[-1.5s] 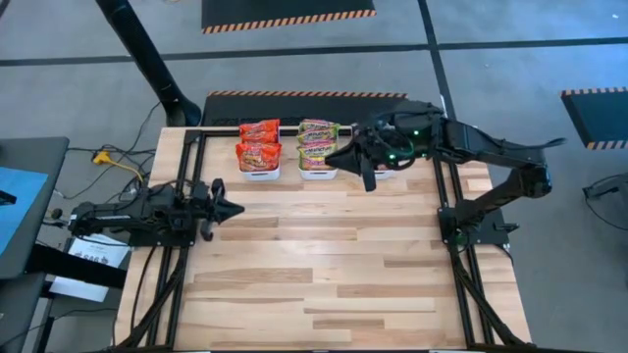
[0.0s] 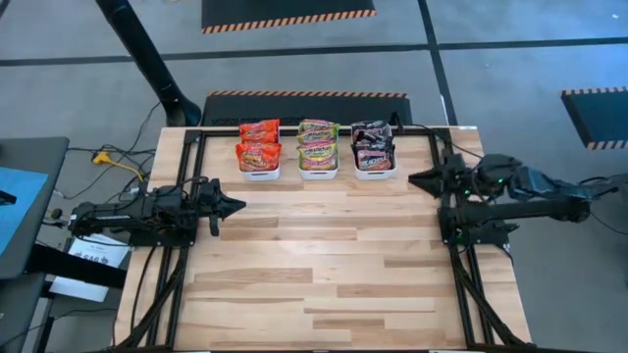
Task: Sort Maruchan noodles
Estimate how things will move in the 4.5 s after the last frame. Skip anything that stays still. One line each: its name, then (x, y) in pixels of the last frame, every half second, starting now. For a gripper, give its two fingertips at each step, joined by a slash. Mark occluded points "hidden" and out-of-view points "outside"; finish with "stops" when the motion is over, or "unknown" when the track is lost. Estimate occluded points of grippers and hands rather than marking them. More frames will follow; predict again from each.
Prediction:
robot's right gripper: (409, 179)/(409, 174) (407, 195)/(407, 191) (402, 200)/(402, 196) (394, 206)/(394, 203) stops

